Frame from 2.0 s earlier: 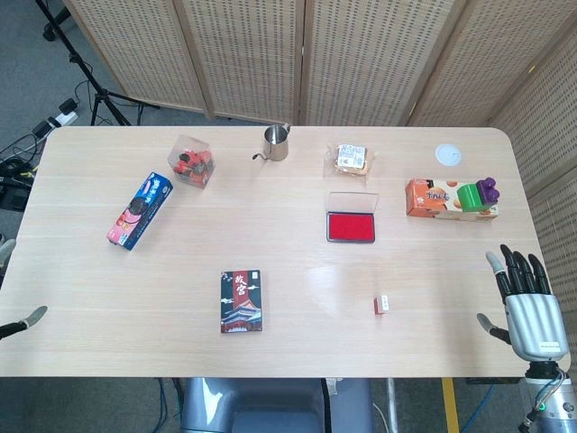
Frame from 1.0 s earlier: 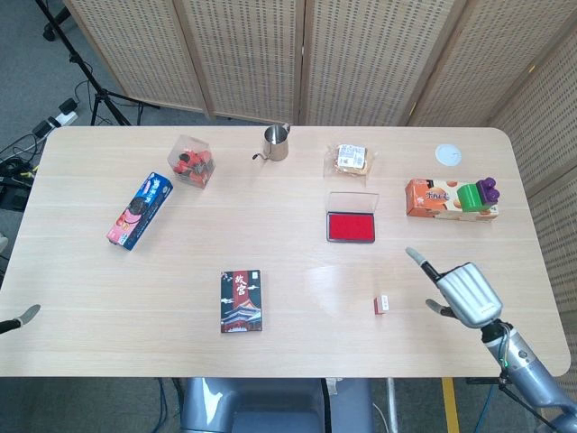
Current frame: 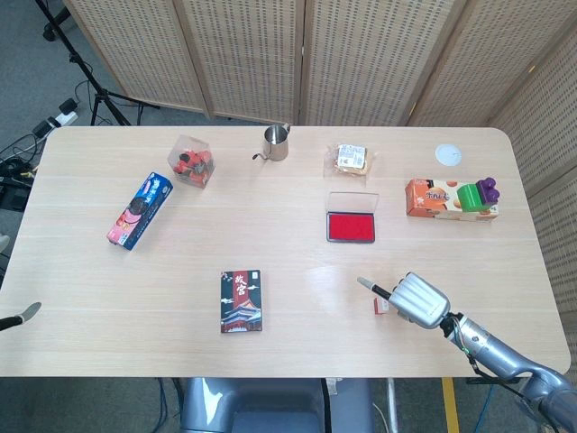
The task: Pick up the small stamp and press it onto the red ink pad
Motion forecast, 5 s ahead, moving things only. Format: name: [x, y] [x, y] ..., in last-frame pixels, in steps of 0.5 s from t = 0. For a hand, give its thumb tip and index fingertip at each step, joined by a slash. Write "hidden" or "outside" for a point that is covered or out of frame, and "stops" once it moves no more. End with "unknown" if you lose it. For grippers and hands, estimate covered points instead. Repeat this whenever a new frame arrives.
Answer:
right robot hand: [398, 312]/[358, 279] [392, 311]/[353, 277] [387, 309]/[347, 273] [378, 309]/[340, 274] [371, 309]/[334, 273] [373, 307]/[337, 270] [379, 314]/[351, 279] [381, 312]/[363, 287] [380, 306]/[369, 291] [380, 304]/[372, 295] [379, 303]/[373, 297]

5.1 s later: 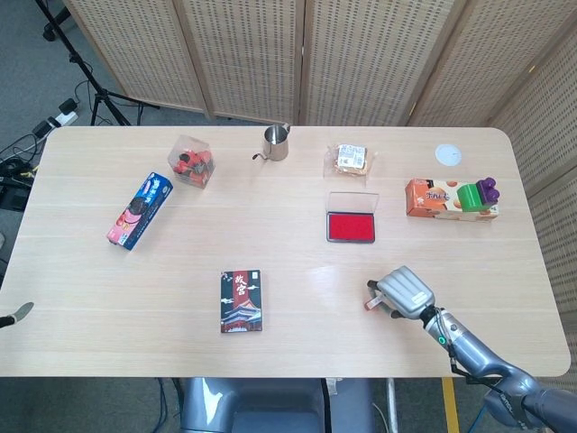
small red and white stamp: [374, 302] [389, 267] [390, 242] [372, 230] [360, 224] [352, 222] [349, 224] [349, 224] [348, 224] [349, 225] [352, 221]
right robot hand: [379, 303]/[373, 297] [396, 269]/[392, 262] [395, 245]/[393, 237] [375, 233]/[373, 225] [362, 227]/[361, 219] [353, 226]/[353, 218] [350, 228]/[350, 219] [350, 228]/[350, 220] [349, 228]/[349, 220] [350, 228]/[351, 220] [353, 225]/[353, 216]

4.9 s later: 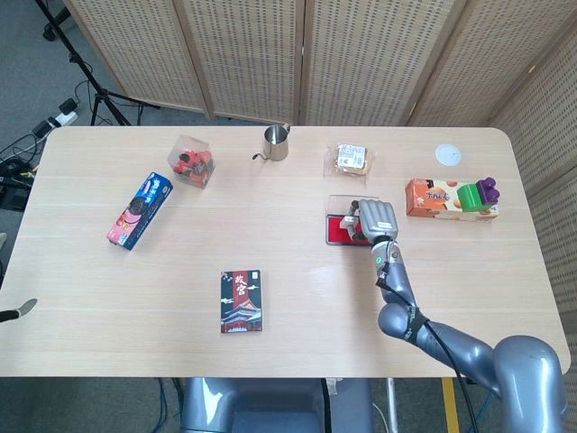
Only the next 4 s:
small red and white stamp: [349, 222] [368, 224] [390, 244] [393, 256] stops
left robot hand: [36, 300]/[5, 234] [41, 301]/[12, 235] [45, 304]/[18, 238] [48, 305]/[24, 239] [49, 305]/[24, 239] [49, 305]/[23, 239] [48, 305]/[23, 239] [45, 306]/[18, 239] [42, 309]/[13, 241]
right robot hand: [349, 226]/[350, 216] [371, 228]/[370, 219] [395, 246]/[392, 238] [397, 258]/[396, 249] [396, 261]/[396, 253] [398, 261]/[397, 251] [398, 263]/[396, 244] [411, 279]/[407, 229] [430, 292]/[425, 229]

